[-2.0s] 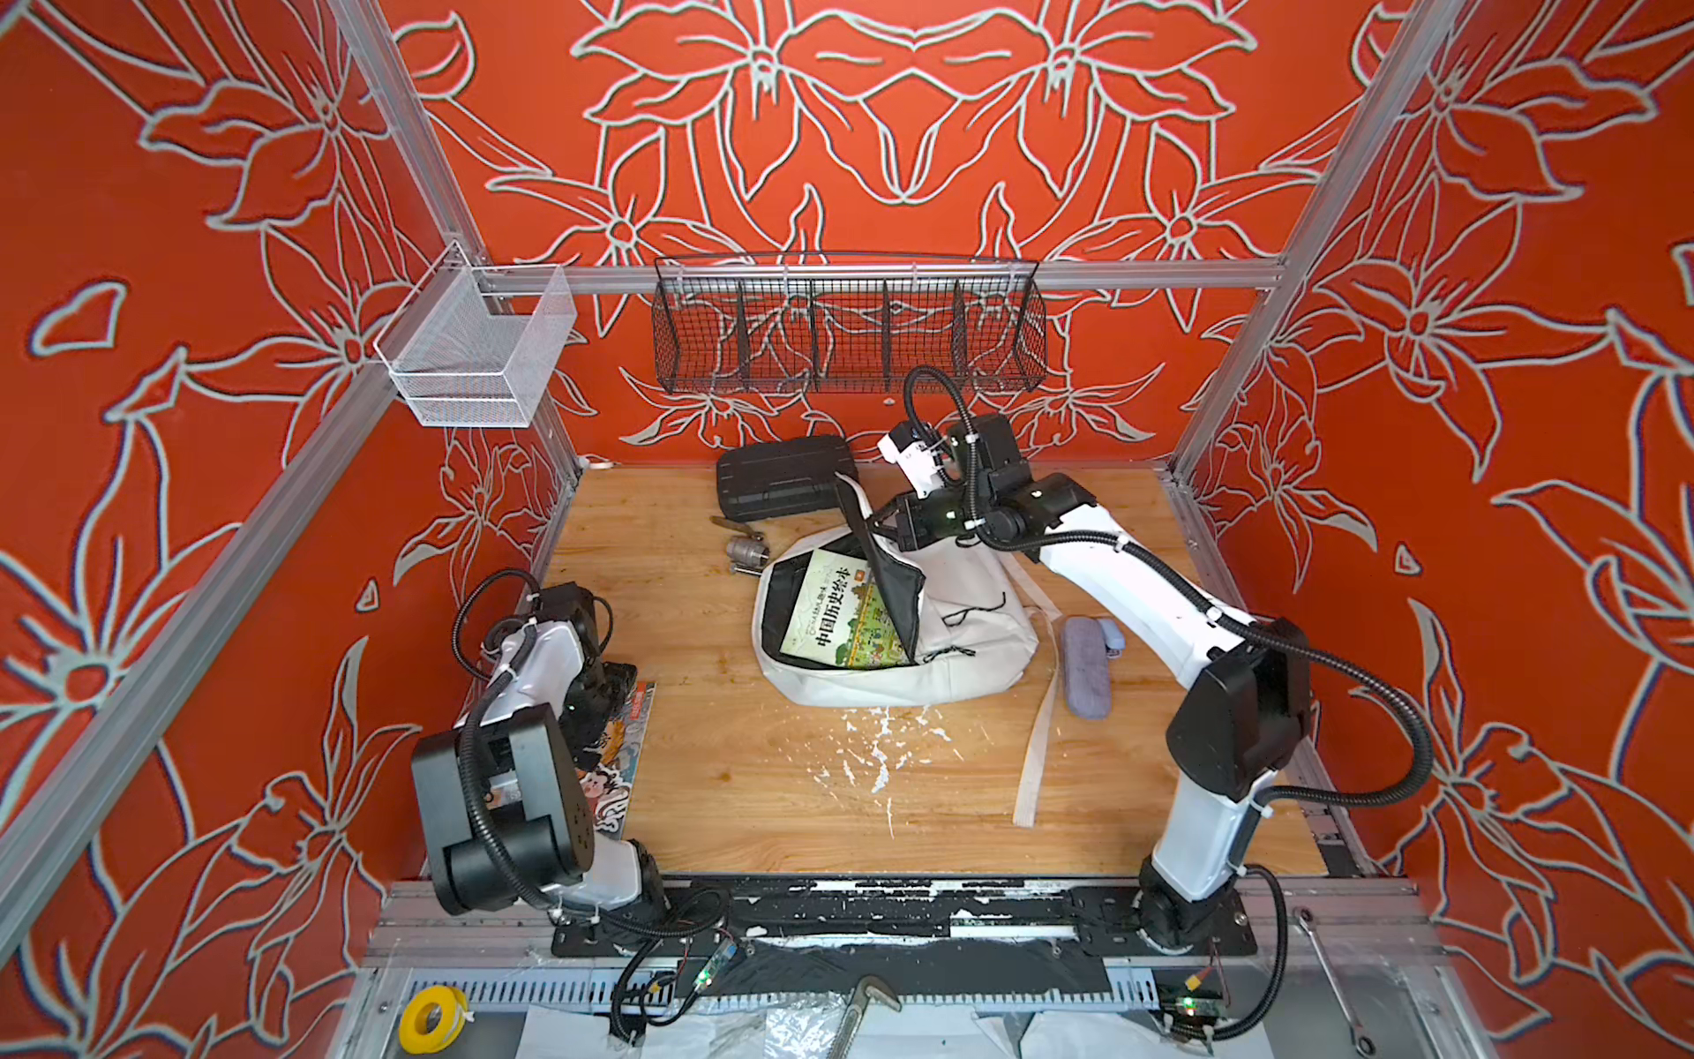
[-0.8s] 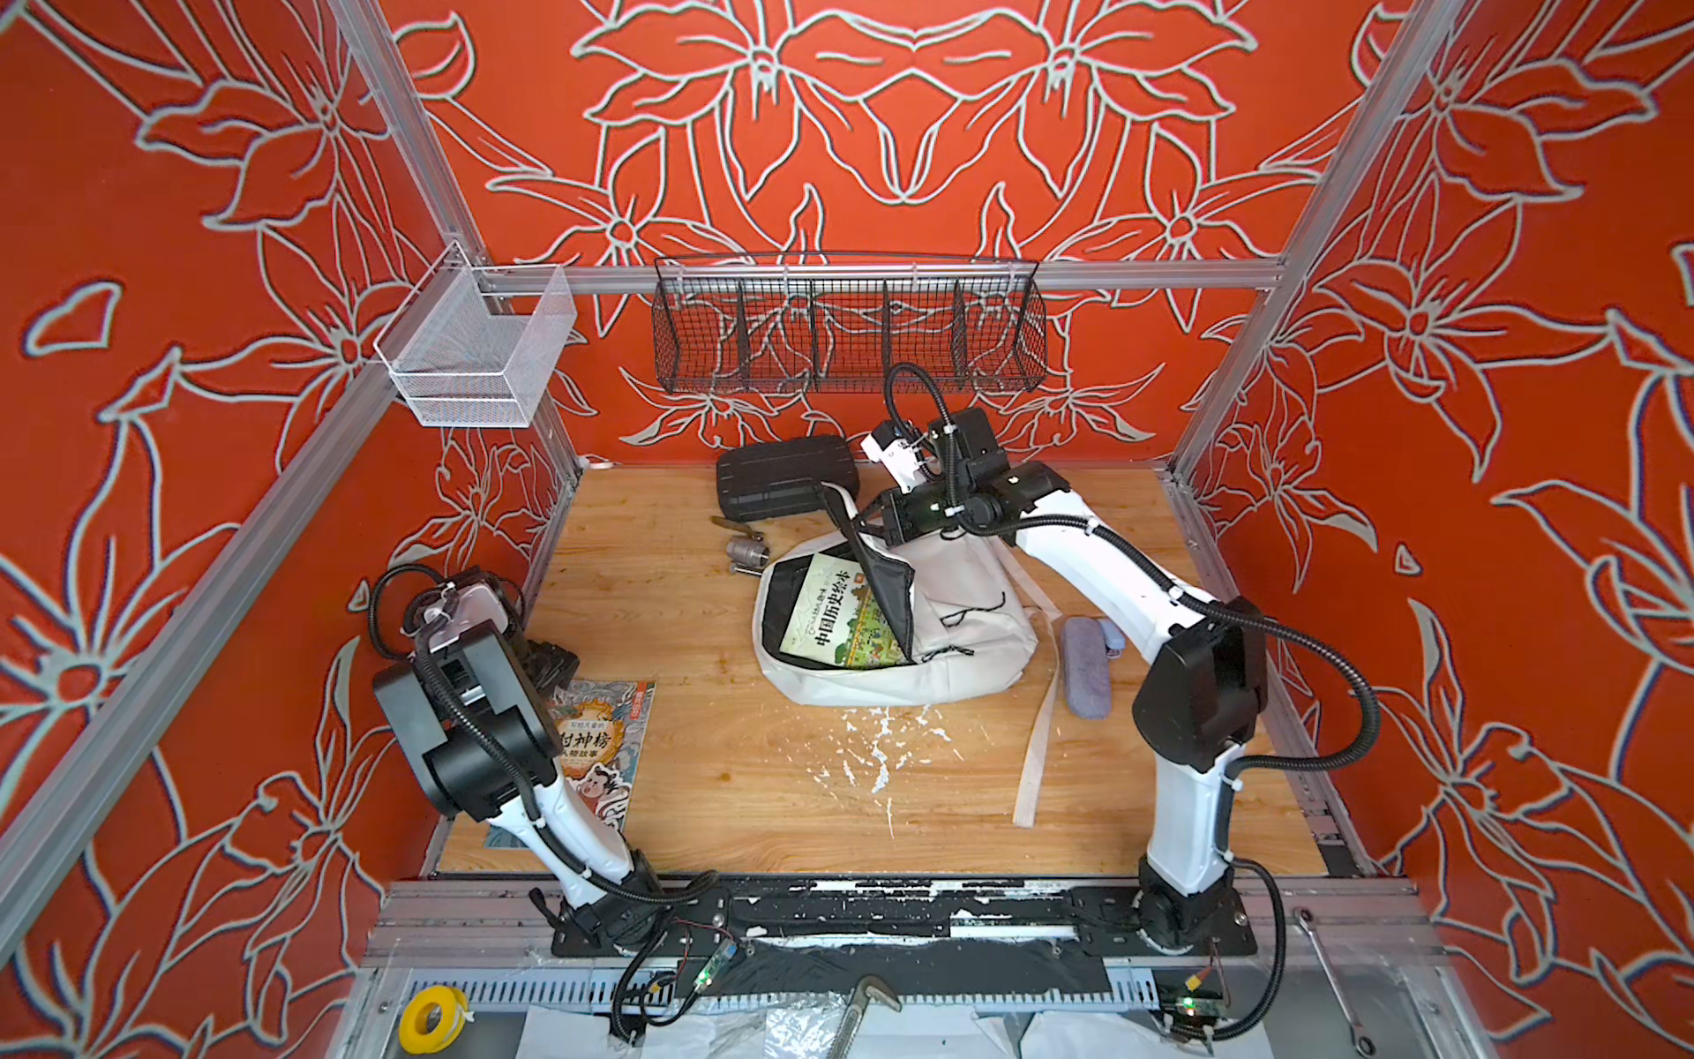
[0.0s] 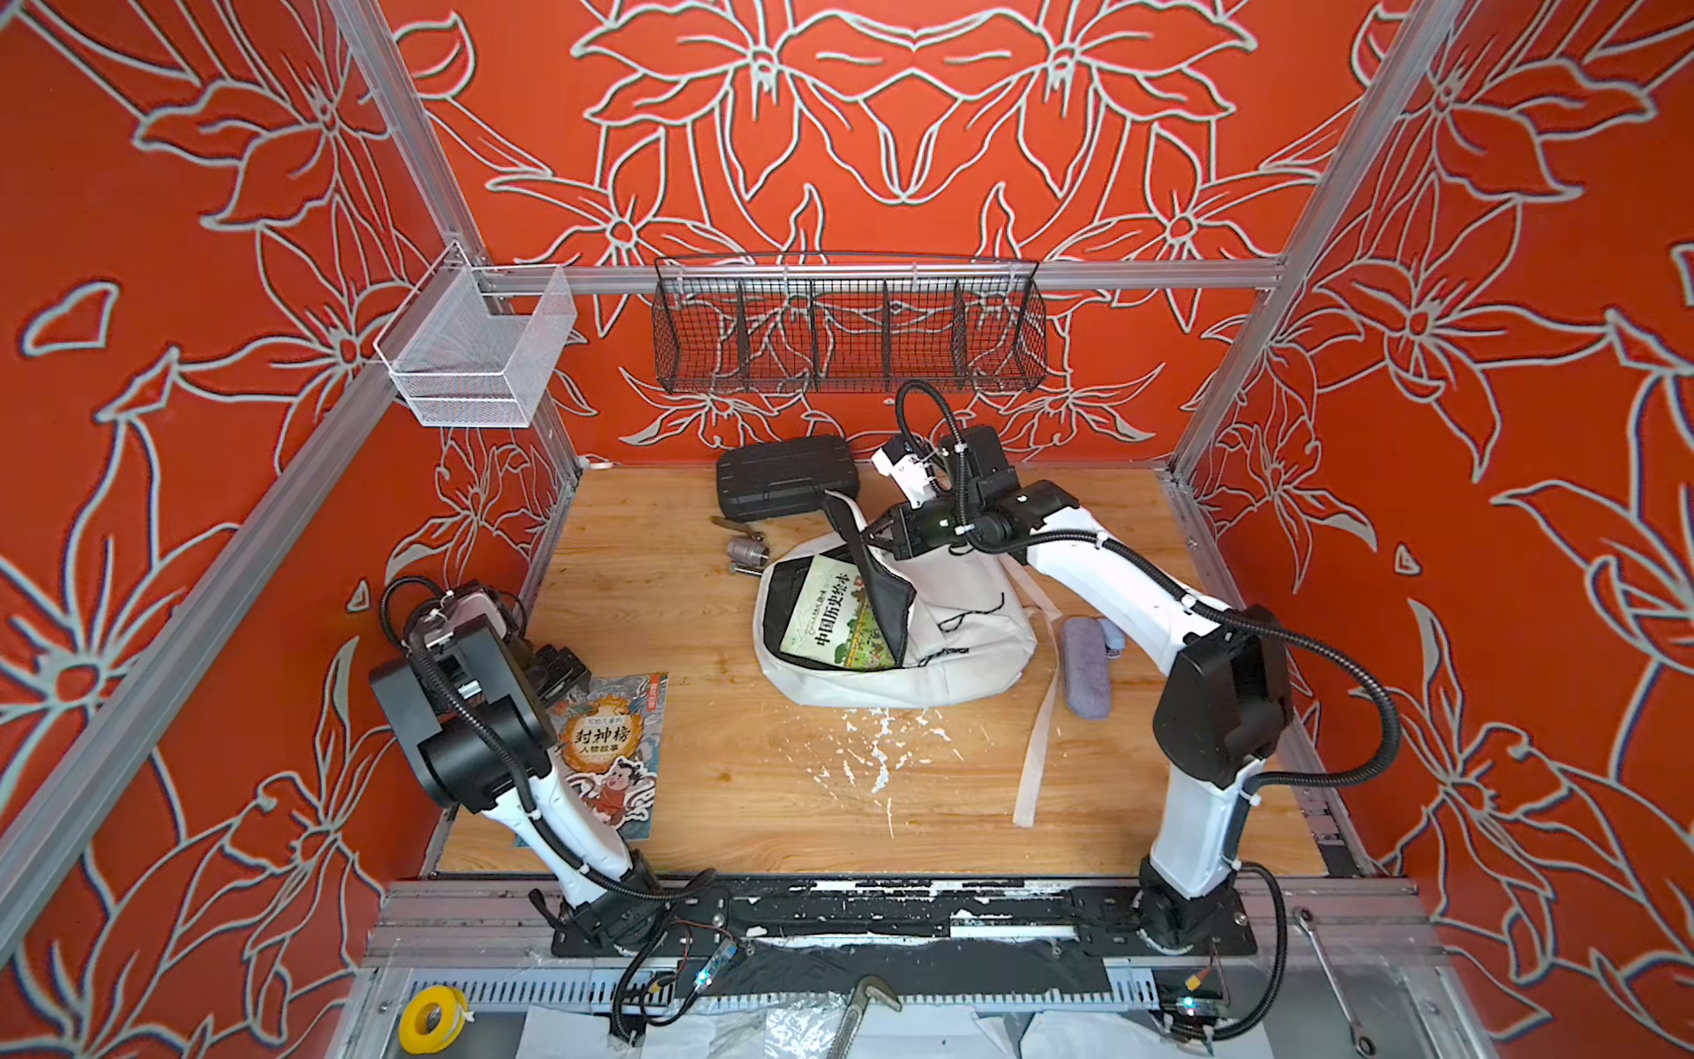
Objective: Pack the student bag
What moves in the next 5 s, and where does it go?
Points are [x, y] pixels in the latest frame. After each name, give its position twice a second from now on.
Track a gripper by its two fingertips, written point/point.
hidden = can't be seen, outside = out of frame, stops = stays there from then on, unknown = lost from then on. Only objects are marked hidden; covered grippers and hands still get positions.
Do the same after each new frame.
blue and orange picture book: [596, 755] [648, 765] [670, 768] [670, 771] [678, 775] [711, 781] [741, 786] [747, 789] [753, 792] stops
left gripper: [553, 710]/[590, 672] [604, 725]/[638, 672] [619, 723]/[664, 667] [632, 715]/[678, 678] [648, 710]/[693, 687] [674, 713]/[711, 693] [699, 716]/[729, 699] [699, 734]/[739, 707] [699, 752]/[749, 715] [701, 762]/[758, 717] [707, 748]/[761, 708]
right gripper: [863, 537]/[868, 529] [868, 537]/[873, 529] [868, 537]/[873, 529] [870, 539]/[875, 531] [873, 539]/[878, 531] [882, 536]/[887, 528] [890, 533]/[895, 524] [901, 543]/[902, 528] [913, 554]/[908, 532] [910, 586]/[906, 559] [871, 679]/[880, 652]

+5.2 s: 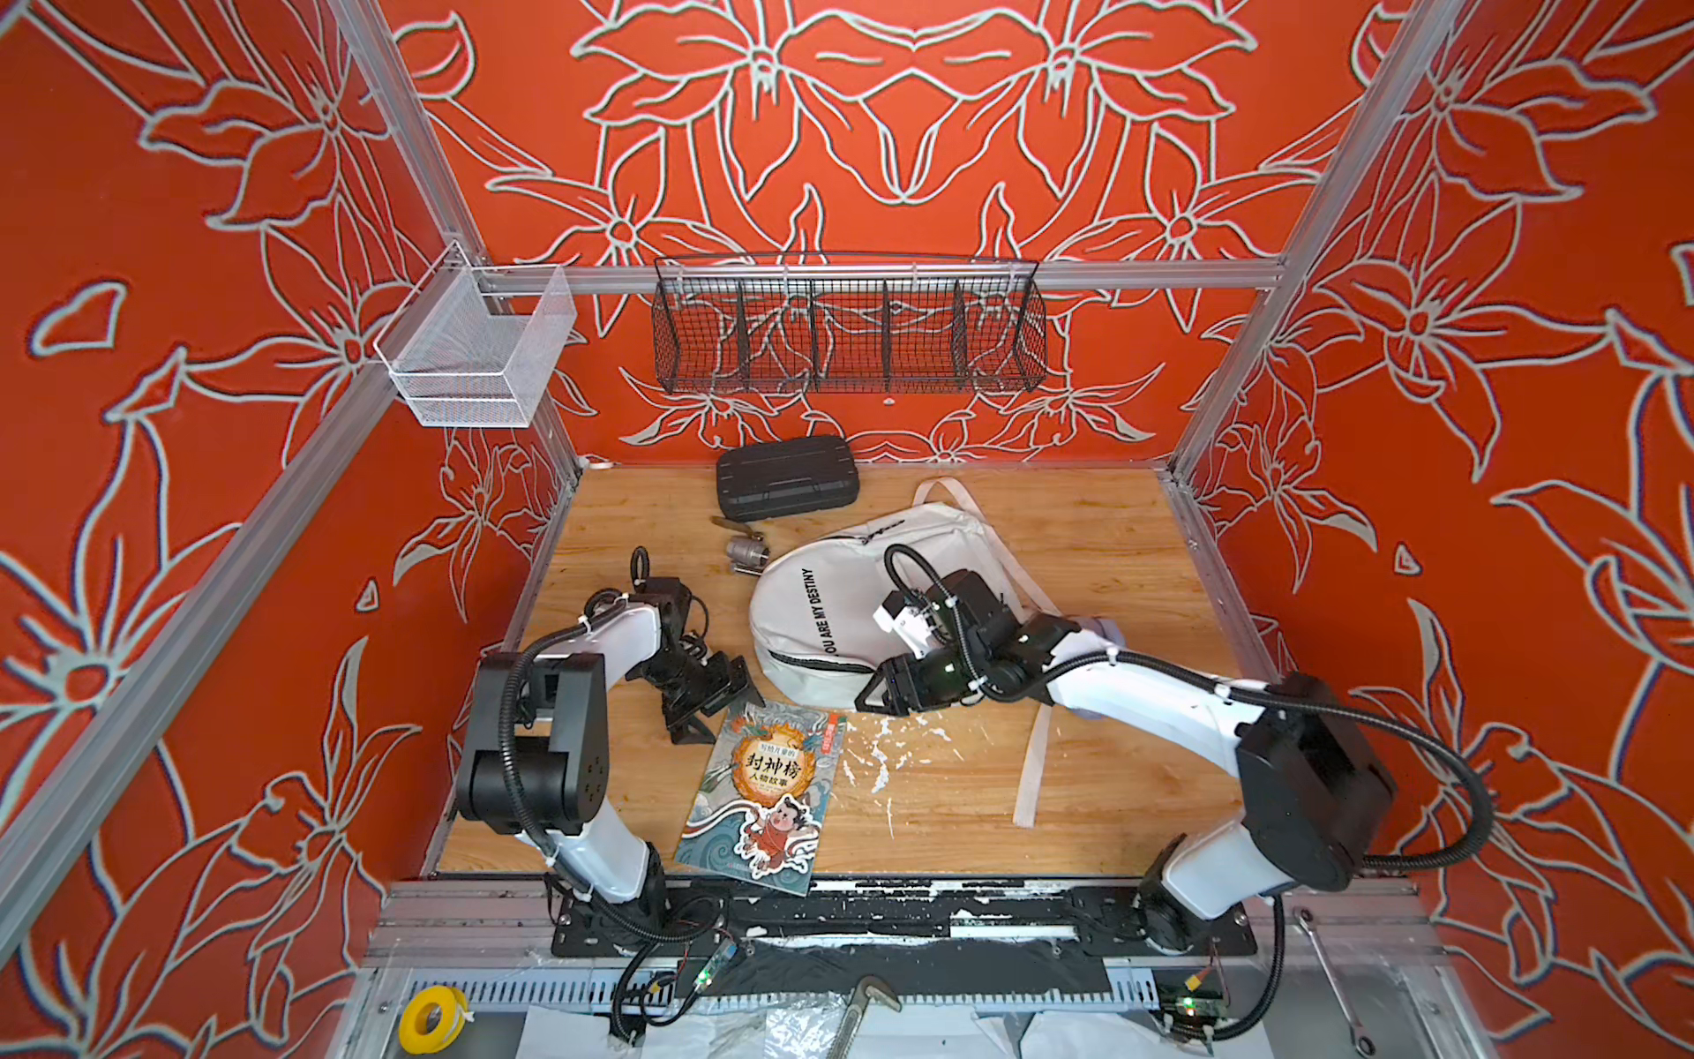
blue and orange picture book: [762, 794] [762, 794] [765, 784] [762, 776] [741, 707] [783, 695] [803, 680] [823, 665] [776, 629] [730, 594] [683, 559]
left gripper: [709, 744]/[762, 704] [709, 744]/[762, 704] [709, 744]/[760, 699] [696, 736]/[744, 688] [680, 643]/[720, 614] [703, 645]/[743, 614] [721, 669]/[762, 634] [738, 694]/[781, 654] [709, 656]/[740, 617] [680, 618]/[700, 580] [651, 580]/[659, 543]
right gripper: [858, 710]/[871, 683] [831, 739]/[844, 715] [813, 720]/[821, 702] [799, 707]/[807, 696] [770, 638]/[778, 630] [795, 618]/[803, 607] [799, 600]/[806, 588] [802, 582]/[810, 569] [806, 575]/[809, 561] [811, 568]/[808, 553] [815, 561]/[807, 545]

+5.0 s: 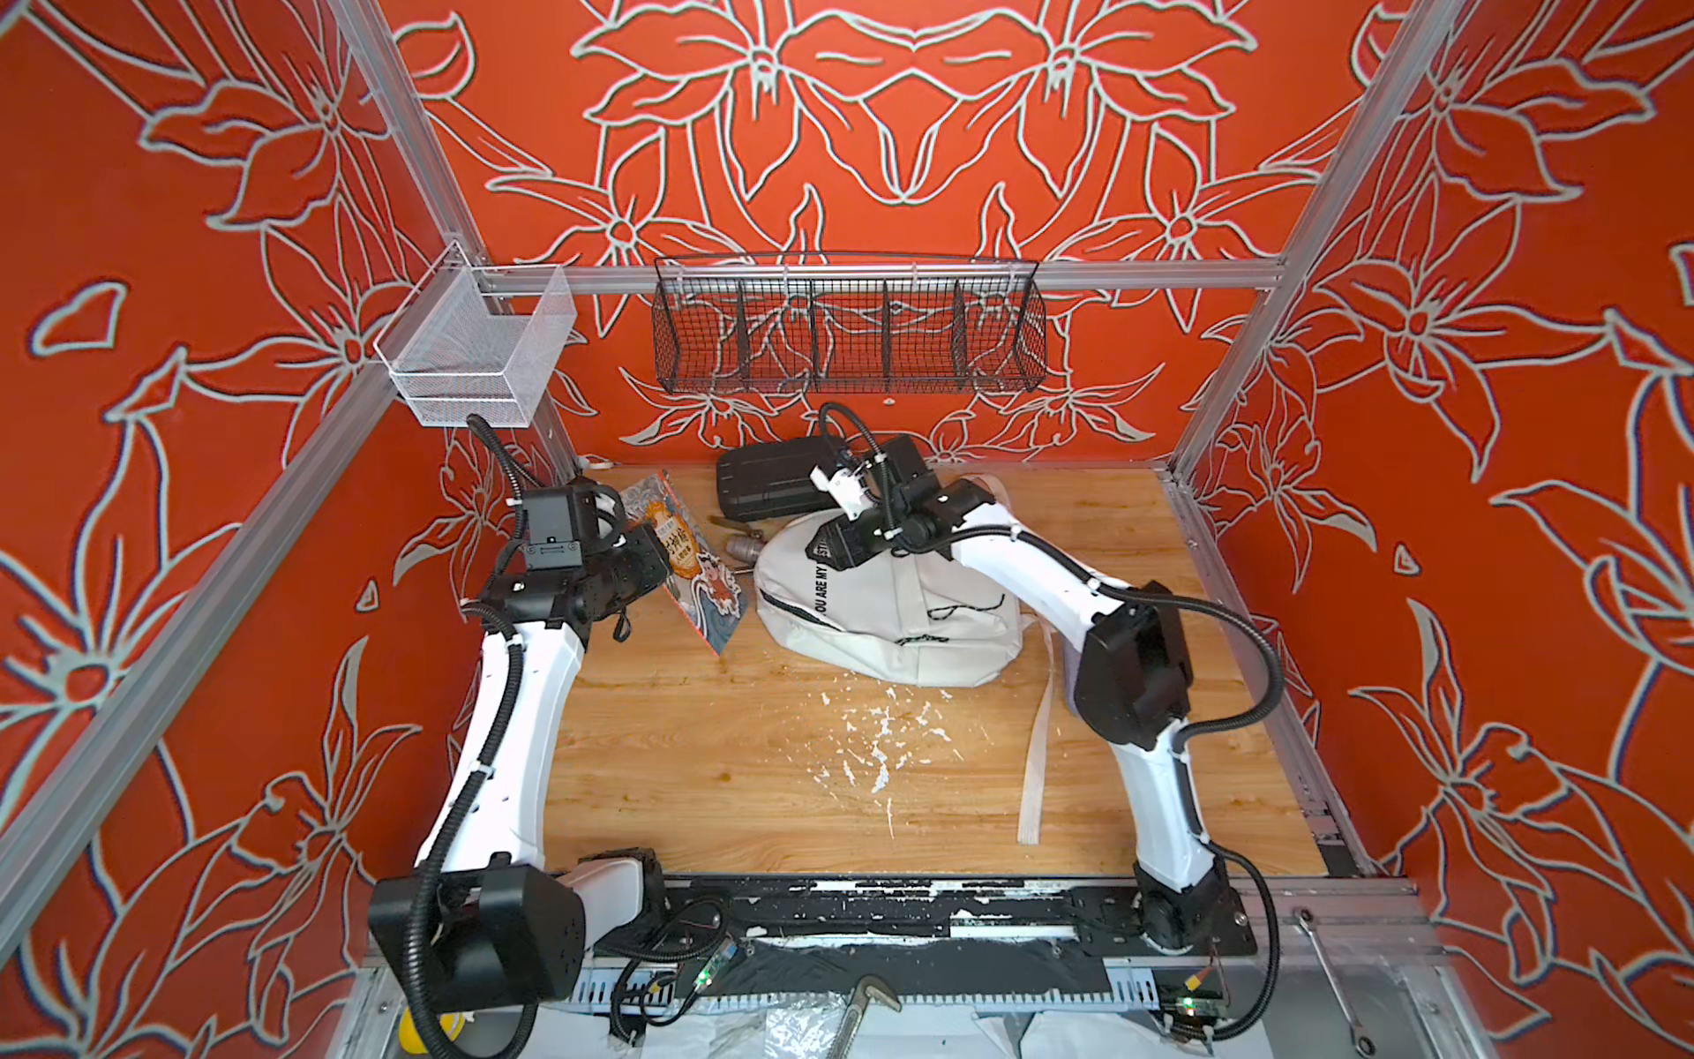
blue and orange picture book: [683, 559] [694, 544] [706, 529] [717, 514] [773, 535] [808, 568] [822, 581] [825, 591] [827, 601] [829, 612] hidden
green and white book: hidden hidden hidden [834, 585] [834, 593] [835, 608] [836, 614] [839, 619] [843, 624] [847, 630] hidden
left gripper: [651, 580]/[659, 543] [661, 567]/[670, 534] [671, 555]/[680, 525] [680, 543]/[691, 516] [741, 553]/[749, 527] [805, 590]/[815, 566] [797, 588]/[809, 545] [783, 583]/[796, 543] [773, 580]/[786, 551] [762, 577]/[776, 559] [777, 531]/[785, 512]
right gripper: [815, 561]/[807, 545] [818, 554]/[814, 539] [821, 547]/[820, 533] [823, 540]/[826, 527] [821, 545]/[823, 535] [828, 541]/[831, 531] [837, 546]/[840, 536] [844, 565]/[847, 554] [851, 585]/[854, 575] [858, 606]/[860, 596] [851, 581]/[855, 571]

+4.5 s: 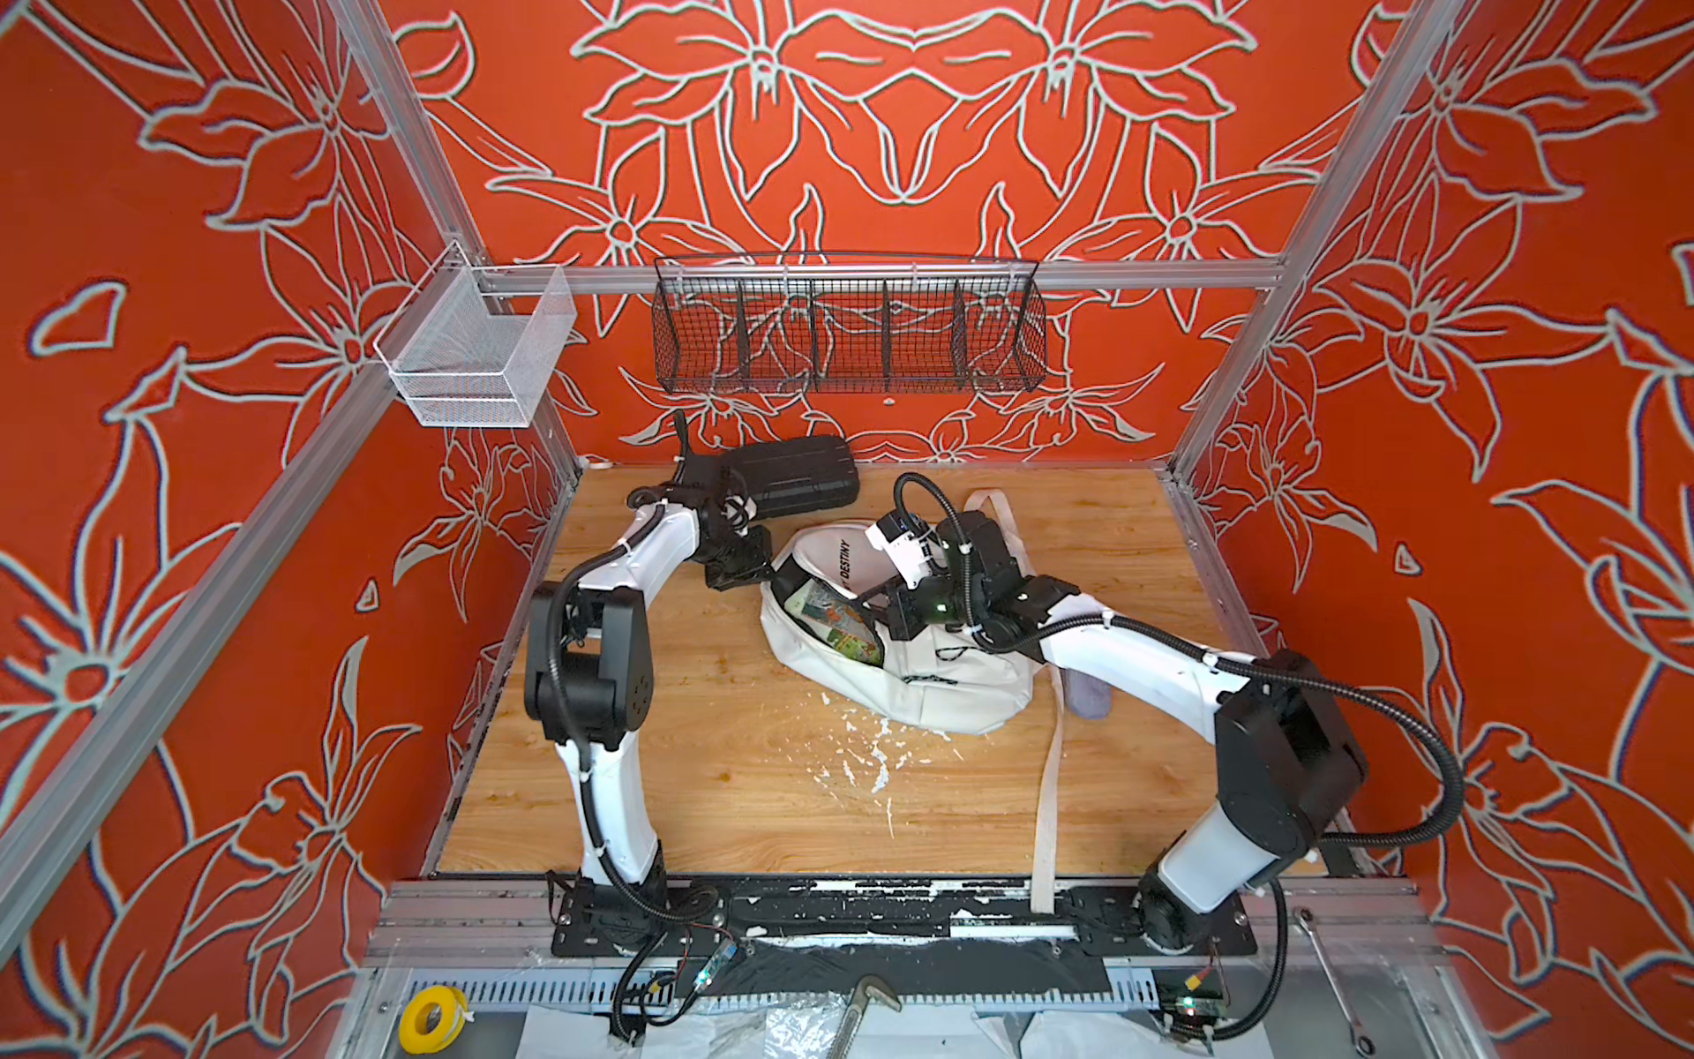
white backpack: [897, 627] [889, 591] [893, 590] [897, 629] [879, 641] stops
left gripper: [762, 577]/[776, 559] [777, 531]/[785, 512] [782, 541]/[787, 525] [763, 603]/[770, 589] [738, 590]/[754, 573] [763, 548]/[786, 530] [803, 535]/[828, 521] [835, 565]/[862, 550] [835, 594]/[870, 567] [842, 594]/[874, 565] [850, 590]/[877, 561]
right gripper: [858, 606]/[860, 596] [851, 581]/[855, 571] [861, 569]/[853, 548] [888, 573]/[868, 542] [897, 569]/[887, 551] [896, 566]/[885, 551] [891, 562]/[881, 549] [883, 549]/[875, 537] stops

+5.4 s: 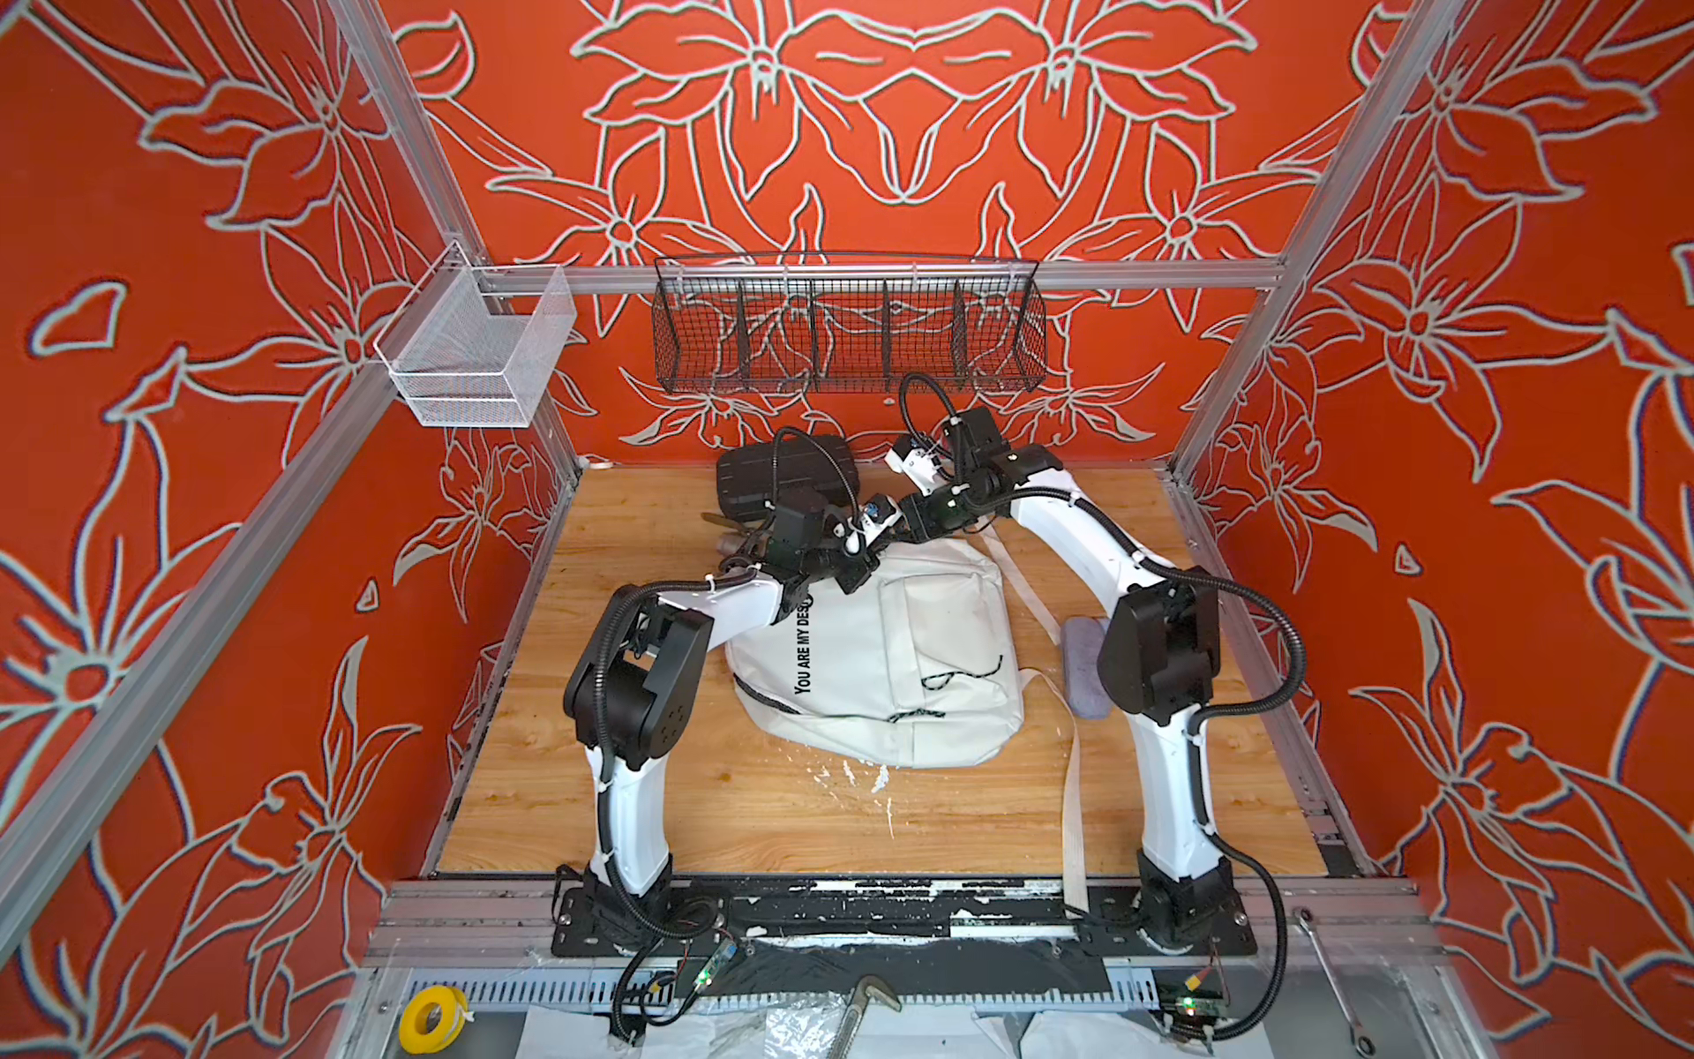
left gripper: [852, 590]/[879, 561] [850, 587]/[876, 558] [852, 582]/[876, 556] [857, 580]/[878, 554] [844, 578]/[867, 550] [827, 576]/[853, 547] [810, 575]/[839, 543] [826, 567]/[848, 540] [831, 570]/[852, 544] [823, 580]/[845, 552] [804, 597]/[827, 563]
right gripper: [900, 540]/[892, 529] [950, 568]/[915, 549] [953, 580]/[908, 559] [957, 586]/[908, 563] [966, 590]/[914, 565] [977, 593]/[921, 567] [987, 596]/[929, 569] [954, 563]/[901, 543] stops

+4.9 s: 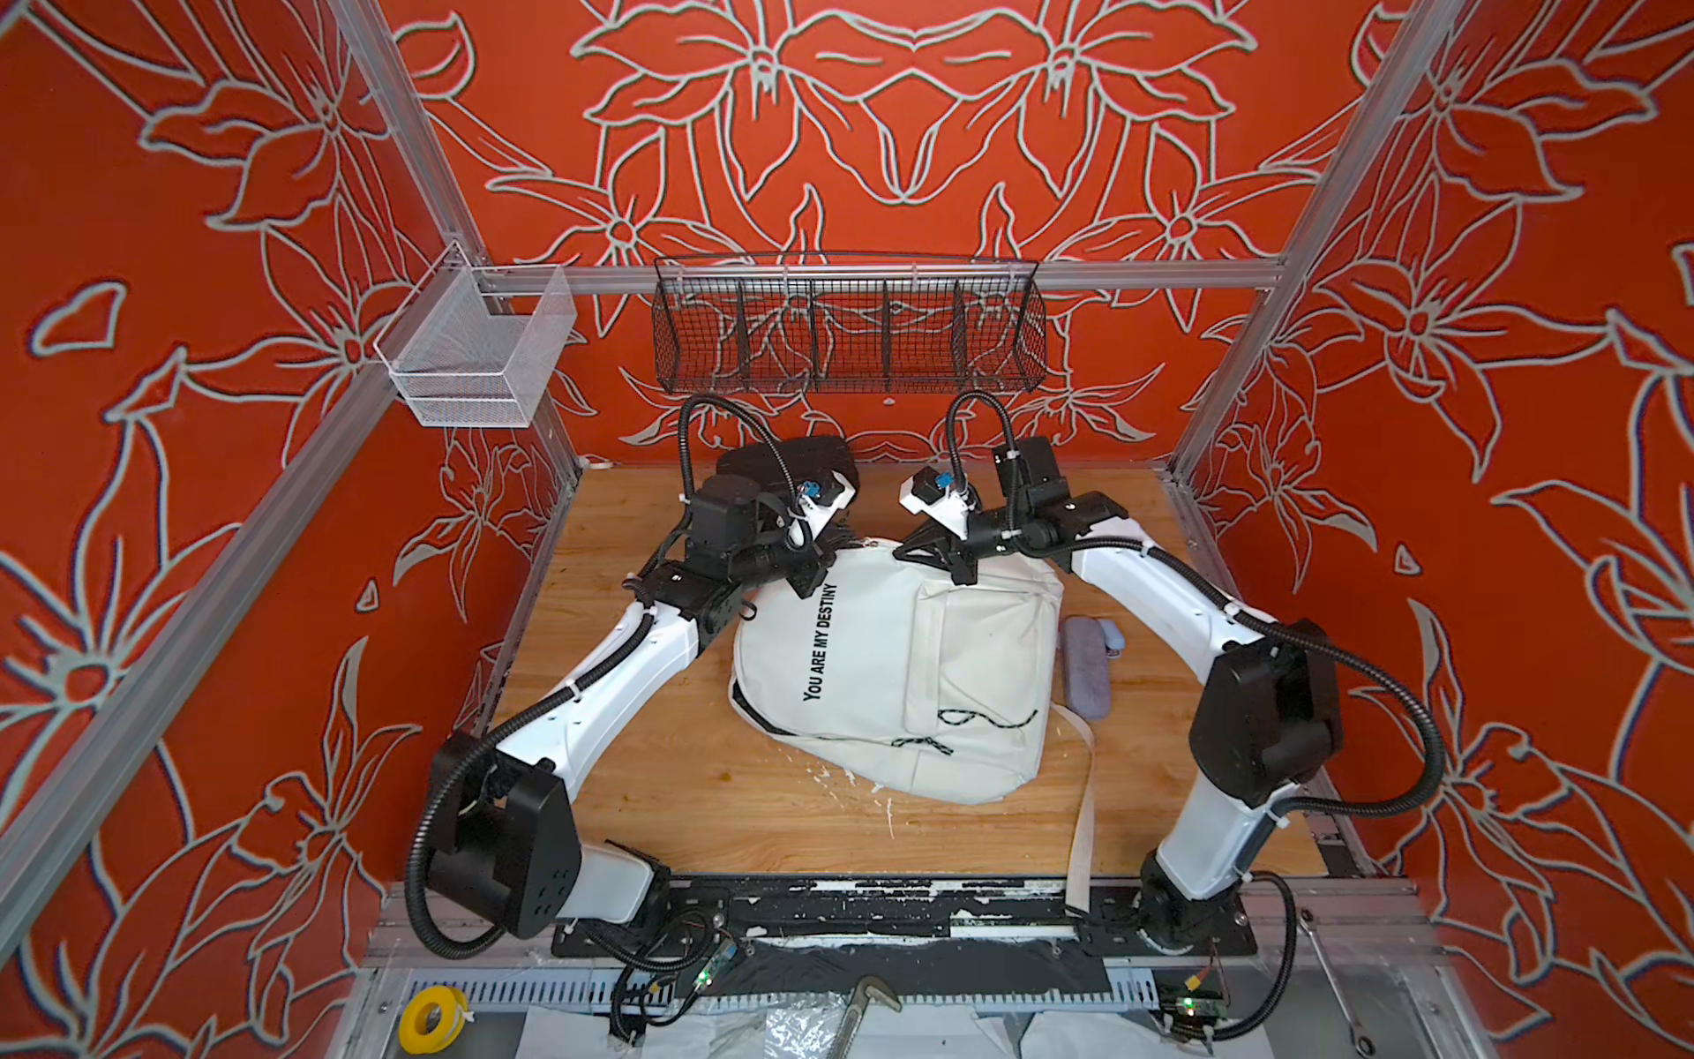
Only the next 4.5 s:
white backpack: [897, 670] [901, 670] [897, 636] [901, 580] [896, 621] [880, 664] [874, 676] stops
left gripper: [807, 596]/[831, 561] [795, 599]/[817, 567] [783, 585]/[804, 554] [782, 574]/[801, 544] [776, 588]/[794, 559] [777, 605]/[789, 581] [782, 613]/[795, 595] [763, 622]/[786, 601] [734, 632]/[772, 605] [706, 643]/[758, 609]
right gripper: [942, 569]/[892, 553] [950, 566]/[897, 550] [951, 540]/[897, 520] [959, 517]/[903, 493] [971, 532]/[914, 510] [939, 561]/[885, 541] [899, 614]/[858, 599] [891, 618]/[859, 606] [894, 602]/[869, 591] [897, 586]/[878, 576]

